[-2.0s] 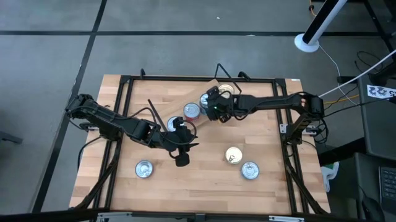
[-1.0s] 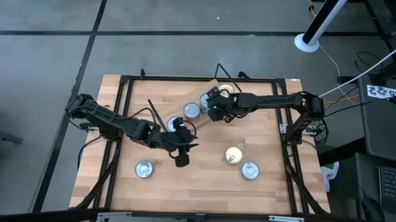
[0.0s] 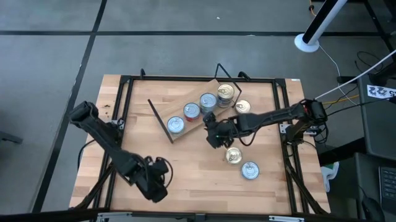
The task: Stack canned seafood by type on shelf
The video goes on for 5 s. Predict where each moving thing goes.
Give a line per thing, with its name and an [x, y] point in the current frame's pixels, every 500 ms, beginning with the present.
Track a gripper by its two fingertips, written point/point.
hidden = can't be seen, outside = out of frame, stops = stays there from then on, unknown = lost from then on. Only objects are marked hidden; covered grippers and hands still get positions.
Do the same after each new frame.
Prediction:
robot's left gripper: [162, 179]/[164, 183] [151, 175]/[154, 178] [150, 173]/[154, 176] [151, 172]/[154, 174] [152, 172]/[152, 172] [156, 172]/[156, 172] [169, 173]/[169, 173] [177, 173]/[177, 173] [181, 174]/[181, 174] [186, 177]/[186, 177] [187, 174]/[187, 174]
robot's right gripper: [212, 133]/[206, 125] [212, 145]/[206, 136] [212, 145]/[205, 136] [212, 145]/[205, 136] [212, 145]/[205, 136] [211, 146]/[205, 137] [206, 153]/[200, 144] [199, 162]/[192, 153] [198, 163]/[192, 155] [195, 166]/[188, 158] [196, 168]/[188, 161]

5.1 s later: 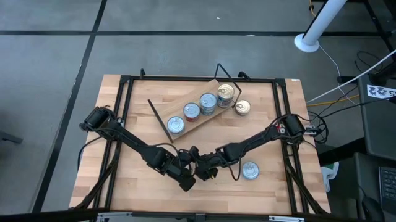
silver-lidded can with red label: hidden hidden hidden hidden hidden [195, 123] [192, 113] [190, 108] stops
robot's left gripper: [187, 174]/[187, 174] [189, 173]/[189, 173] [191, 172]/[191, 172] [189, 175]/[191, 178] [183, 166]/[184, 169] [178, 147]/[179, 149] [181, 137]/[182, 139] [182, 133]/[183, 135] stops
robot's right gripper: [195, 168]/[188, 162] [194, 170]/[187, 163] [194, 169]/[189, 165] [194, 168]/[190, 164] [199, 161]/[196, 157] [202, 131]/[199, 127] [198, 111]/[196, 106] [194, 109]/[192, 105] stops

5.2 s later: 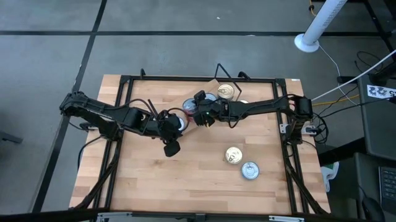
robot's left gripper: [182, 134]/[183, 135] [182, 134]/[183, 135] [182, 134]/[183, 135] [182, 134]/[183, 135] [188, 135]/[188, 137] [205, 136]/[206, 138] [223, 143]/[223, 146] [228, 136]/[229, 141] [233, 139]/[233, 144] [233, 145]/[234, 149] [227, 147]/[229, 151]
robot's right gripper: [196, 109]/[192, 101] [196, 110]/[192, 101] [198, 113]/[193, 105] [199, 114]/[194, 105] [203, 112]/[198, 103] [226, 124]/[223, 113] [249, 146]/[247, 134] [252, 147]/[249, 135] [251, 147]/[249, 135] [248, 141]/[248, 130] [245, 142]/[245, 131]

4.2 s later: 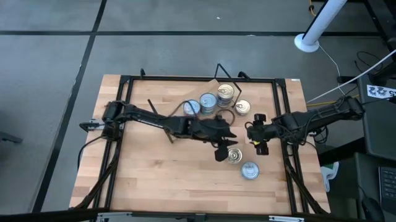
gold-lidded can: [233, 155] [233, 155] [233, 155] [233, 156] [232, 157] [231, 158] [231, 156] [232, 147] hidden [228, 134] [227, 137]
robot's left gripper: [236, 138]/[237, 144] [230, 147]/[232, 151] [227, 147]/[229, 151] [226, 149]/[228, 153] [226, 151]/[227, 153] [227, 151]/[227, 152] [229, 148]/[229, 148] [232, 140]/[232, 140] [230, 130]/[230, 130] [229, 132]/[229, 132] [228, 134]/[228, 134]
robot's right gripper: [250, 143]/[249, 132] [247, 142]/[247, 131] [244, 142]/[243, 131] [244, 142]/[243, 131] [244, 142]/[243, 131] [245, 145]/[243, 134] [244, 144]/[244, 134] [244, 144]/[244, 134] [243, 144]/[244, 133] [243, 140]/[244, 129] [242, 138]/[244, 128]

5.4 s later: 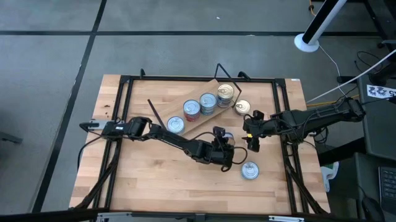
gold-lidded can: [226, 140] [227, 142] hidden hidden hidden hidden [218, 133] [216, 138] [215, 139] [217, 139] [219, 140]
robot's left gripper: [228, 138]/[228, 138] [229, 141]/[229, 144] [230, 140]/[230, 146] [231, 137]/[232, 144] [228, 128]/[231, 137] [225, 135]/[225, 144] [224, 127]/[225, 137] [218, 130]/[218, 141] [215, 132]/[214, 143] stops

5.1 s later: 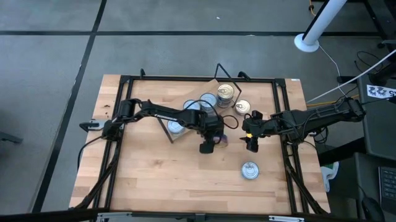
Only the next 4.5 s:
gold-lidded can: [220, 140] [225, 139] [231, 137] [238, 119] [232, 91] [229, 90] [229, 88] [230, 87] [227, 86] [226, 87]
robot's left gripper: [216, 136]/[215, 145] [216, 138]/[215, 145] [221, 140]/[222, 146] [230, 118]/[232, 122] [225, 92]/[228, 93] [222, 91]/[226, 91] [222, 91]/[226, 90] [221, 89]/[226, 89] [221, 88]/[226, 88] [216, 90]/[223, 89]
robot's right gripper: [240, 138]/[242, 128] [240, 138]/[242, 128] [242, 136]/[243, 125] [248, 118]/[252, 106] [250, 102]/[257, 92] [239, 101]/[245, 91] [234, 91]/[240, 81] [230, 88]/[235, 78] stops

